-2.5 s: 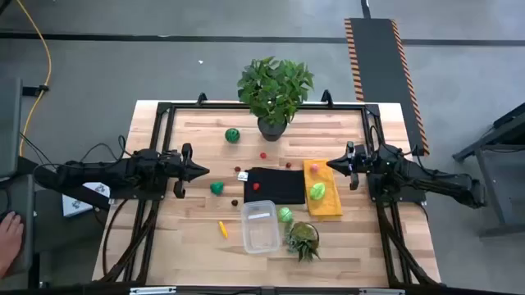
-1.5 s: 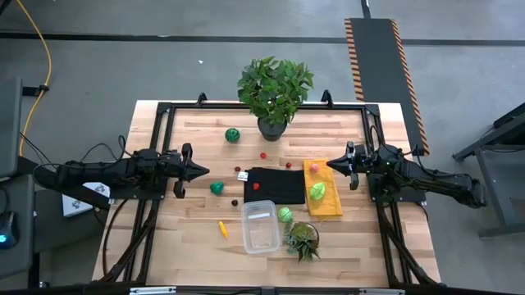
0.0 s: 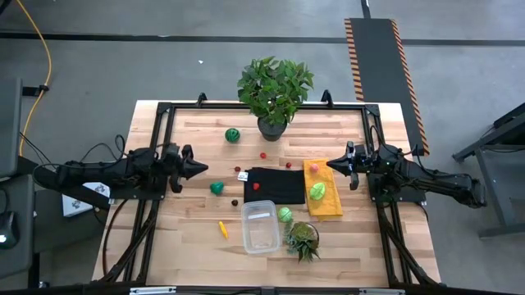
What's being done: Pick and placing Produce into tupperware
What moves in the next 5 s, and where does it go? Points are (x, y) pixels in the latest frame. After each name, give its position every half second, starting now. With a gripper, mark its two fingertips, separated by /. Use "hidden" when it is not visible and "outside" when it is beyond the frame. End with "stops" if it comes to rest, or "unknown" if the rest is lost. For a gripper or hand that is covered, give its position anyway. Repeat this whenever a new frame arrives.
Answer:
robot's left gripper: (208, 168)/(208, 168) (209, 167)/(209, 167) (209, 165)/(209, 165) (209, 160)/(209, 160) (209, 156)/(209, 156) (209, 160)/(209, 160) (210, 164)/(210, 164) stops
robot's right gripper: (326, 164)/(326, 164) (326, 164)/(326, 164) (326, 164)/(326, 164) (327, 153)/(327, 153) (339, 141)/(339, 141) (329, 140)/(331, 138) (316, 157)/(322, 155) (313, 169)/(319, 165) (313, 165)/(319, 161) (312, 164)/(321, 159) (310, 162)/(319, 156)

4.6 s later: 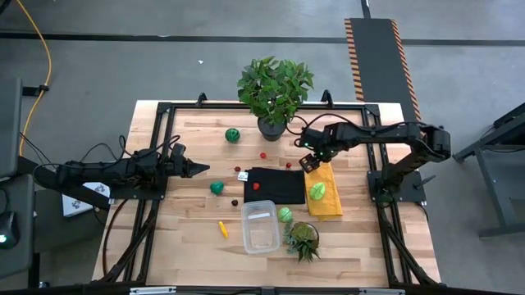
robot's right gripper: (311, 164)/(320, 158) (310, 163)/(319, 157) (310, 170)/(318, 164) (310, 170)/(318, 164) (310, 170)/(319, 164) (309, 172)/(317, 166) (310, 171)/(317, 167) (311, 171)/(316, 167) (314, 174)/(318, 170) (312, 177)/(316, 173) (307, 186)/(311, 183)

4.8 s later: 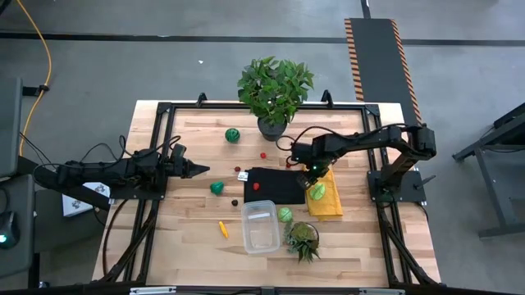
small pink toy peach: hidden hidden hidden (268, 201) (266, 210) (264, 216) (265, 218) (265, 220) (263, 218) hidden hidden
robot's right gripper: (309, 183)/(314, 179) (300, 188)/(303, 184) (284, 187)/(287, 182) (268, 204)/(269, 199) (264, 215)/(265, 209) (263, 219)/(264, 213) (264, 224)/(265, 218) stops

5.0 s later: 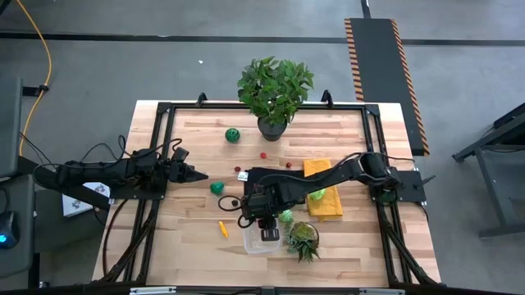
robot's left gripper: (208, 178)/(208, 178) (208, 178)/(208, 178) (208, 178)/(208, 178) (208, 178)/(208, 178) (208, 178)/(208, 178) (207, 175)/(207, 175) (179, 153)/(179, 153) (186, 144)/(186, 144) (198, 146)/(198, 146) (206, 149)/(206, 149) (206, 149)/(206, 150)
robot's right gripper: (261, 224)/(261, 217) (263, 227)/(262, 220) (263, 228)/(262, 219) (262, 225)/(262, 216) (267, 209)/(266, 200) (279, 188)/(280, 178) (298, 163)/(302, 154) (313, 173)/(317, 167) (323, 169)/(325, 163) (330, 176)/(329, 168) (327, 184)/(323, 172)

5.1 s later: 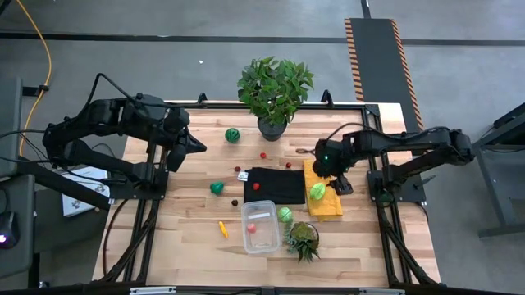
robot's right gripper: (327, 186)/(322, 173) (325, 192)/(318, 179) (324, 197)/(314, 182) (322, 199)/(313, 184) (321, 199)/(312, 185) (320, 197)/(312, 184) (321, 199)/(313, 187) (323, 201)/(315, 188) (322, 200)/(315, 188) (321, 200)/(315, 189) (317, 199)/(311, 189)

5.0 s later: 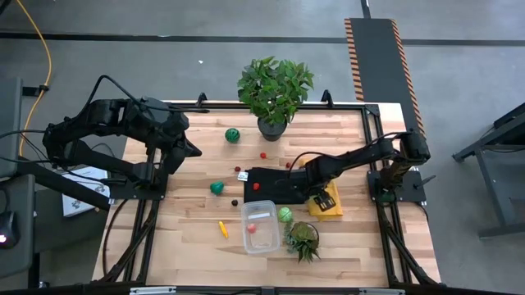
light green toy lettuce: hidden (304, 188) (290, 180) (277, 176) (270, 180) (266, 196) (261, 208) (255, 219) (255, 223) stops
robot's right gripper: (317, 199)/(311, 189) (306, 195)/(301, 184) (293, 189)/(290, 177) (279, 186)/(277, 173) (270, 190)/(268, 177) (269, 207)/(264, 193) (266, 217)/(260, 202) (256, 229)/(251, 213) (256, 235)/(253, 220) (259, 235)/(258, 221) (259, 236)/(260, 223)

